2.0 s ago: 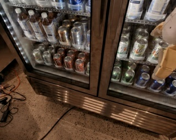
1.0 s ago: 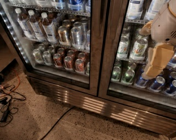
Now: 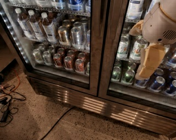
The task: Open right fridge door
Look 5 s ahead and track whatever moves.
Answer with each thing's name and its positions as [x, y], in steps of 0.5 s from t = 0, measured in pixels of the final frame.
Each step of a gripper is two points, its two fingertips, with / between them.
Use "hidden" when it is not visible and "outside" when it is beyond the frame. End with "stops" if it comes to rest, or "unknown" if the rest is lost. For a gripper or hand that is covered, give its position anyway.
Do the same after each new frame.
robot gripper: [130, 33]/[137, 78] [138, 36]/[149, 77] [136, 37]/[151, 76] [133, 37]/[149, 75] [134, 36]/[145, 76] [139, 36]/[141, 76] [141, 36]/[139, 76] [140, 32]/[136, 71] [137, 21]/[132, 57] [131, 24]/[133, 56] [129, 25]/[133, 55]

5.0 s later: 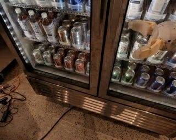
robot gripper: [129, 25]/[133, 55] [125, 23]/[128, 56] [112, 21]/[113, 57] [111, 20]/[112, 57] [111, 20]/[112, 56] [110, 20]/[110, 54] [110, 20]/[107, 46] [109, 21]/[105, 38] [109, 21]/[107, 34] [109, 20]/[106, 33] [108, 19]/[106, 32]

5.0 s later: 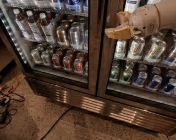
steel-framed glass fridge door: [141, 54] [136, 47] stops
robot gripper: [108, 19]/[106, 32] [101, 27]/[100, 30] [103, 27]/[101, 30] [105, 26]/[104, 32] [111, 22]/[107, 38] [116, 18]/[110, 43] [116, 17]/[111, 44] [113, 16]/[109, 43] [111, 16]/[108, 42] [107, 14]/[104, 41] [104, 13]/[100, 40]

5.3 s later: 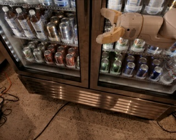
robot gripper: [101, 11]/[97, 40] [101, 11]/[96, 40] [98, 8]/[93, 35] [94, 5]/[89, 29] [92, 9]/[86, 31] [91, 9]/[84, 29] [91, 9]/[82, 24] [90, 10]/[87, 17] [90, 10]/[89, 14] [90, 10]/[89, 14] [89, 9]/[88, 13]

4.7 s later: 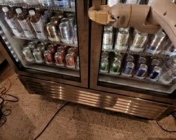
steel-framed glass fridge door: [136, 47] [132, 45] [128, 42] stops
robot gripper: [90, 10]/[89, 13] [88, 10]/[86, 13] [84, 10]/[83, 13] [84, 10]/[83, 12] [84, 9]/[83, 16] [84, 7]/[83, 22] [84, 6]/[83, 24] [79, 6]/[78, 25] [77, 6]/[76, 25] [77, 6]/[75, 23] [76, 6]/[71, 17]

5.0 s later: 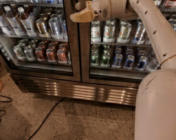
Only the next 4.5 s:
steel-framed glass fridge door: [128, 42] [127, 42] [127, 41] [126, 40] [125, 39] stops
robot gripper: [76, 6]/[71, 17] [75, 8]/[72, 16] [74, 9]/[73, 14] [74, 10]/[72, 13] [74, 10]/[72, 13] [74, 10]/[72, 13] [74, 11]/[72, 17] [75, 10]/[73, 20] [79, 7]/[79, 21] [89, 6]/[87, 19]

